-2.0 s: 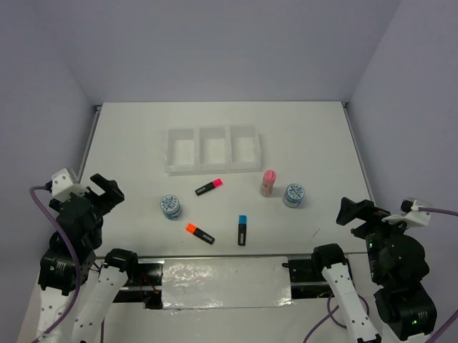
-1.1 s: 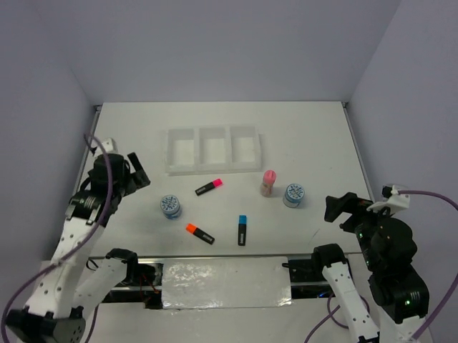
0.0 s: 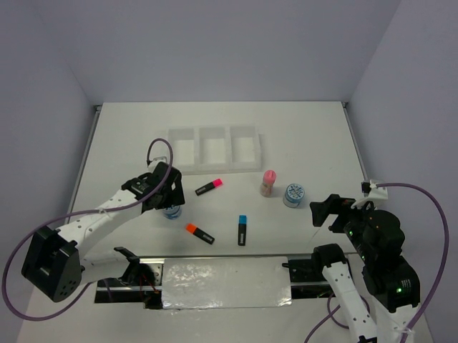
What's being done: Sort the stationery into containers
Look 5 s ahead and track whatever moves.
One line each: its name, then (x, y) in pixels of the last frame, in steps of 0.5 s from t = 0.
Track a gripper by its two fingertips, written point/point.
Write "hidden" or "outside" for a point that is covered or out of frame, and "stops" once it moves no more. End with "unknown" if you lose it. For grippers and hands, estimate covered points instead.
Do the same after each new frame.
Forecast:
blue jar with patterned lid: (171, 207) (172, 207) (178, 157) (178, 140) (180, 141) (181, 139) (183, 144) stops
robot's left gripper: (156, 204)/(180, 200) (160, 204)/(179, 200) (163, 156)/(184, 152) (163, 137)/(181, 134) (170, 136)/(188, 133) (171, 136)/(188, 132) (169, 138)/(191, 133) (159, 140)/(185, 132) (146, 170)/(172, 168) (152, 179)/(177, 179) (151, 179)/(176, 179)
robot's right gripper: (311, 200)/(338, 202) (311, 200)/(337, 202) (311, 199)/(338, 201) (306, 201)/(332, 201) (303, 199)/(329, 200) (301, 199)/(327, 199) (298, 194)/(324, 195) (295, 174)/(319, 183) (292, 193)/(313, 204) (289, 189)/(312, 197) (287, 188)/(309, 195)

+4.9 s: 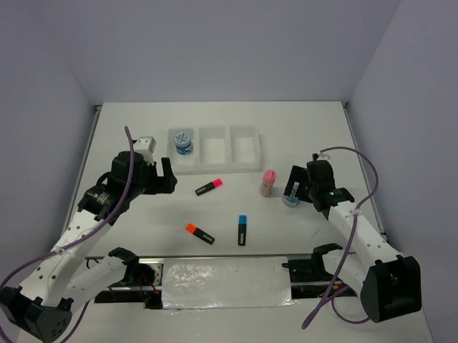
blue jar with patterned lid: (293, 195) (294, 195) (298, 194) (292, 155) (204, 141) (181, 137) (181, 145) (180, 153) (180, 154) (180, 155) hidden
robot's left gripper: (151, 179)/(176, 179) (151, 179)/(176, 179) (151, 179)/(176, 180) (137, 179)/(163, 175) (105, 183)/(131, 170) (109, 182)/(135, 170) (111, 181)/(138, 170) (114, 180)/(140, 170) (114, 180)/(141, 170) (124, 177)/(150, 170) (181, 185)/(205, 188)
robot's right gripper: (287, 188)/(309, 195) (286, 190)/(306, 196) (291, 189)/(308, 194) (294, 147)/(314, 152) (195, 143)/(213, 141) (173, 137)/(189, 134) (173, 146)/(189, 143) (174, 155)/(190, 150) (168, 150)/(189, 142) (189, 149)/(213, 142) (251, 184)/(275, 177)

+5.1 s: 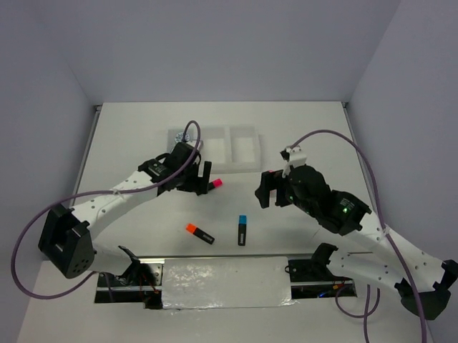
pink-capped black highlighter: (208, 187) (208, 187) (209, 187) (214, 186) (209, 137) (209, 139) (212, 148) stops
blue-capped black highlighter: (242, 230) (242, 230) (242, 230) (242, 230) (242, 230) (242, 230) (242, 230) (239, 229) (230, 221) (215, 170) (214, 156)
robot's left gripper: (183, 184)/(207, 188) (194, 183)/(213, 191) (203, 182)/(214, 187) (211, 182)/(218, 186) (205, 130)/(214, 130) (205, 136)/(212, 136) (202, 143)/(220, 142) (185, 127)/(210, 124) (158, 153)/(184, 148) (142, 196)/(166, 187) (139, 204)/(163, 196)
robot's right gripper: (255, 191)/(280, 184) (264, 199)/(287, 195) (268, 203)/(290, 198) (265, 203)/(288, 198) (258, 207)/(279, 204) (242, 225)/(265, 220) (233, 227)/(256, 223) (235, 227)/(246, 225) (230, 222)/(237, 220) (211, 160)/(218, 158) (213, 140)/(219, 139)

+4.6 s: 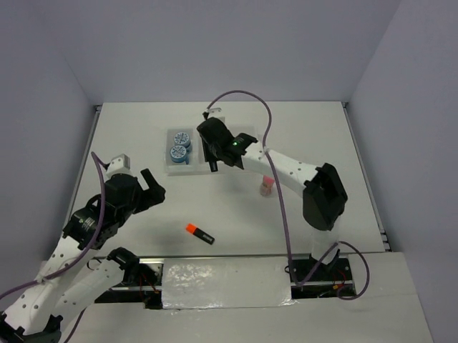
orange-capped black highlighter: (200, 234) (200, 234) (200, 234) (200, 234) (200, 234) (200, 233) (212, 208) (214, 156) (212, 143) (211, 153) (211, 153)
robot's left gripper: (140, 198)/(164, 188) (140, 206)/(164, 197) (156, 214)/(177, 203) (183, 236)/(204, 221) (190, 235)/(209, 220) (197, 235)/(204, 230) (205, 210)/(214, 208) (215, 138)/(224, 139) (205, 138)/(220, 138) (201, 148)/(223, 149) (240, 169)/(260, 180)
robot's right gripper: (208, 153)/(215, 151) (212, 140)/(220, 139) (209, 133)/(225, 130) (239, 155)/(261, 150) (246, 167)/(268, 162) (246, 168)/(268, 163) (253, 165)/(275, 160) (261, 163)/(285, 160) (267, 167)/(291, 163) (267, 186)/(293, 182) (278, 184)/(304, 182)

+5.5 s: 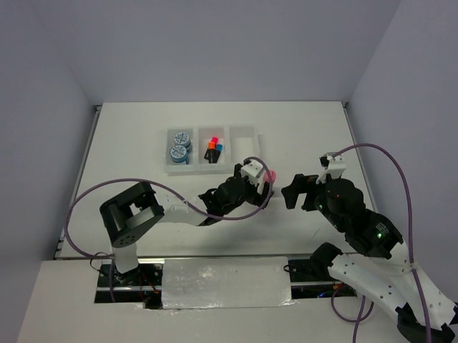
clear tube with pink lid: (268, 183) (268, 183) (266, 182) hidden (241, 138) (244, 146) stops
robot's left gripper: (253, 177)/(273, 190) (260, 172)/(280, 184) (263, 173)/(275, 179) (261, 139)/(275, 145) (235, 133)/(248, 136) (239, 137)/(251, 138) (237, 144)/(249, 145) (236, 143)/(256, 144) (226, 121)/(250, 122) (108, 156)/(138, 145) (88, 192)/(118, 181)
robot's right gripper: (282, 187)/(308, 185) (281, 190)/(306, 186) (281, 190)/(307, 184) (283, 190)/(308, 184) (286, 189)/(311, 183) (286, 189)/(312, 184) (285, 190)/(311, 184) (284, 190)/(309, 184) (285, 188)/(311, 183) (314, 175)/(343, 172) (328, 187)/(357, 187)

